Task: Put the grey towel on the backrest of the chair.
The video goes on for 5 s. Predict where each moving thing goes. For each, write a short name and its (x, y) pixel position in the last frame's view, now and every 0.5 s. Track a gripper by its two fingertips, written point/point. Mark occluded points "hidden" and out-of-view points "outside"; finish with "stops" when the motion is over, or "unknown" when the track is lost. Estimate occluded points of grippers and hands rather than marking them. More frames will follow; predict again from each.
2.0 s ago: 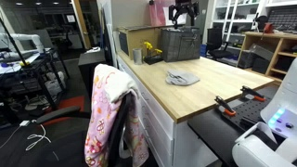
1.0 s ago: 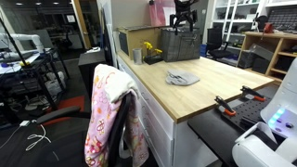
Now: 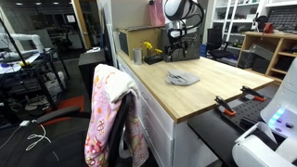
gripper: (184, 57)/(172, 61) (182, 59)/(171, 63) (180, 64)/(169, 68) (180, 66)/(170, 70) (178, 67)/(168, 71) (176, 67)/(166, 71) (177, 70)/(166, 74) (177, 77)/(167, 81) (175, 76)/(165, 81) (175, 79)/(165, 83) (172, 83)/(166, 85)

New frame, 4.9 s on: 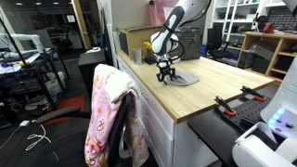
grey towel: (181, 78) (180, 78) (180, 76) (175, 73) (169, 68) (159, 65) (147, 62) (134, 59) (121, 59) (113, 73) (114, 84)
gripper: (172, 83)/(166, 85) (169, 83)/(168, 83) (170, 73)/(169, 73) (170, 61)/(169, 62) (167, 54)/(167, 54) (158, 45)/(158, 45) (147, 40)/(146, 40) (132, 38)/(131, 38) (115, 36)/(114, 37) (94, 49)/(93, 50) (89, 52)/(78, 57)

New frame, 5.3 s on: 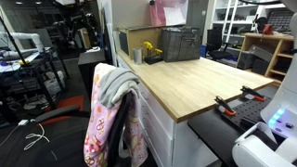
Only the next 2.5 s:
gripper: (94, 43)/(78, 49) (115, 38)/(100, 44) (134, 39)/(122, 45) (145, 46)/(133, 53) (156, 56)/(144, 63) (174, 62)/(164, 69)

